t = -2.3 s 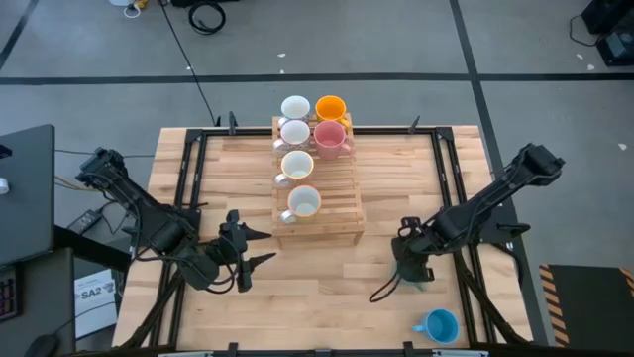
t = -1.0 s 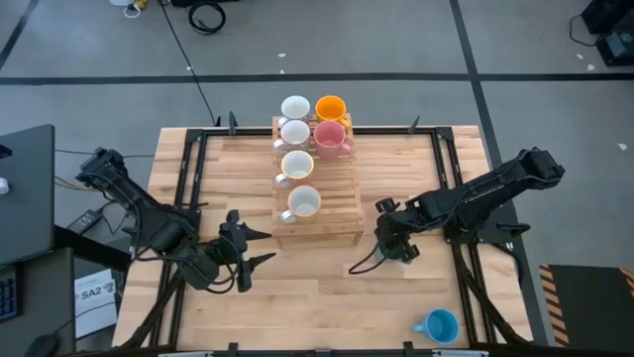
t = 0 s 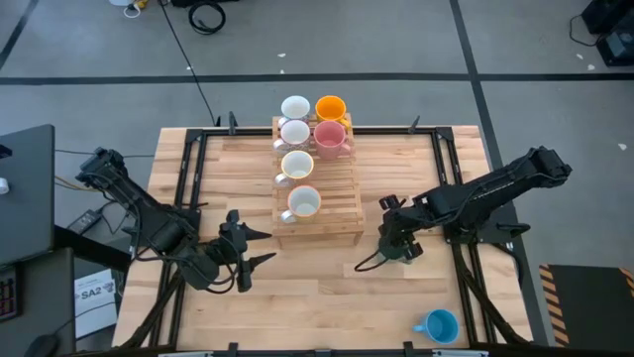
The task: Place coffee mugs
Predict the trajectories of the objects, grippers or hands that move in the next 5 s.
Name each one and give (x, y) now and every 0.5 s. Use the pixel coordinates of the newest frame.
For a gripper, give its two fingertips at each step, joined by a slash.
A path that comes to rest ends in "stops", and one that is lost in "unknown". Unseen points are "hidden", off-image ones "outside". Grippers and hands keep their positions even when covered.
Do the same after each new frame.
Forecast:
robot's right gripper: (386, 239)/(382, 230) (397, 231)/(394, 221) (417, 247)/(418, 239) (417, 260)/(420, 252) (411, 265)/(414, 256) (406, 262)/(410, 253) (403, 265)/(406, 256) (403, 262)/(404, 258) (404, 262)/(404, 259) (406, 260)/(407, 258) (408, 253)/(408, 251)

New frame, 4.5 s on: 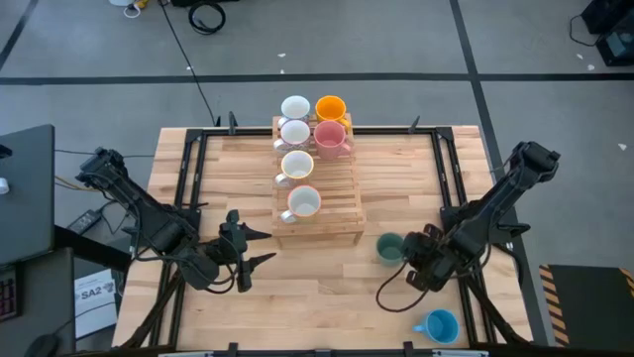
green mug: (391, 250) (394, 243) (395, 230) (384, 200) (369, 174) (345, 166) (338, 164) stops
robot's right gripper: (406, 260)/(407, 258) (408, 253)/(408, 251) (409, 242)/(410, 240) (401, 225)/(402, 223) (383, 184)/(384, 182) (359, 176)/(360, 174) (349, 180)/(350, 177) (348, 175)/(348, 172) (347, 175)/(348, 172) (347, 175)/(348, 171) (346, 181)/(349, 171)

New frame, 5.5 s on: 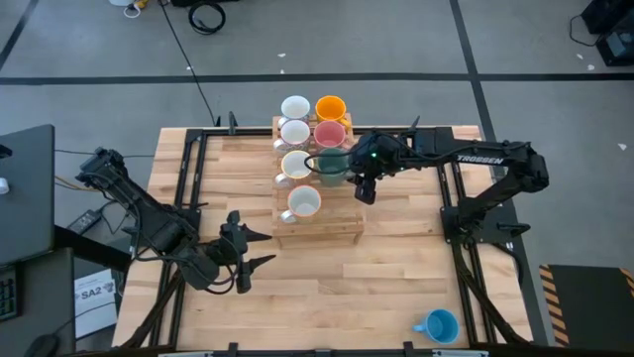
blue mug: (439, 326) (439, 326) (439, 326) (439, 326) (439, 326) (439, 326) (439, 325) (428, 309) hidden hidden hidden
robot's right gripper: (347, 180)/(349, 170) (370, 183)/(373, 173) (413, 235)/(414, 226) (437, 290)/(437, 278) (447, 314)/(446, 302) (447, 319)/(446, 307) (444, 314)/(443, 309) (423, 300)/(422, 299) (387, 275)/(385, 274) (378, 276)/(377, 276) (375, 279)/(373, 279)

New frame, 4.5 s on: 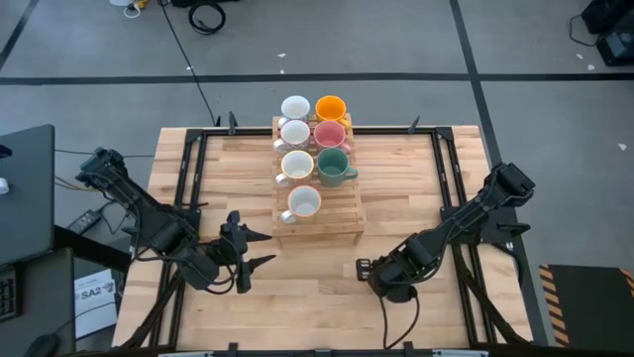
robot's right gripper: (378, 276)/(377, 276) (375, 279)/(373, 279) (374, 280)/(370, 280) (362, 280)/(355, 280) (361, 279)/(356, 275) (400, 284)/(398, 275) (402, 269)/(406, 262) (392, 265)/(396, 258) (387, 268)/(391, 261) (388, 270)/(391, 263) (387, 264)/(387, 263)

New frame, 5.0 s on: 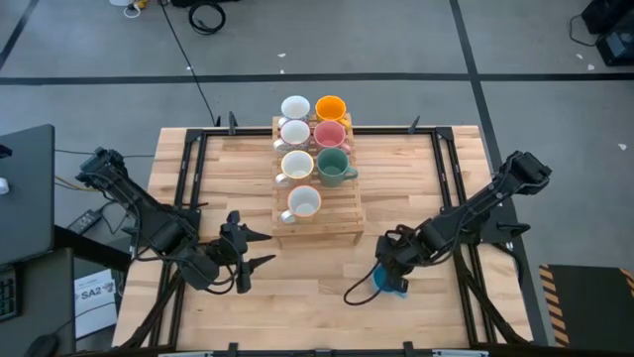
blue mug: (389, 279) (386, 273) (382, 267) stops
robot's right gripper: (387, 264)/(387, 263) (380, 253)/(380, 252) (378, 251)/(378, 248) (378, 254)/(379, 246) (387, 250)/(387, 242) (412, 263)/(412, 255) (416, 286)/(416, 278) (409, 286)/(410, 277) (398, 283)/(400, 275) (391, 277)/(394, 270) (392, 277)/(393, 273)

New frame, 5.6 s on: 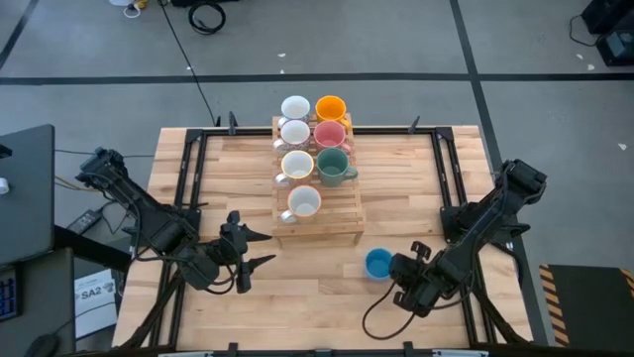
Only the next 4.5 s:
blue mug: (380, 265) (380, 256) (363, 236) (356, 222) (350, 202) (342, 194) stops
robot's right gripper: (394, 276)/(395, 274) (398, 272)/(398, 270) (379, 241)/(380, 238) (376, 237)/(377, 235) (367, 211)/(368, 209) (360, 201)/(361, 199) (356, 201)/(358, 199) (354, 201)/(356, 198) (355, 204)/(356, 201) (354, 207)/(357, 200)

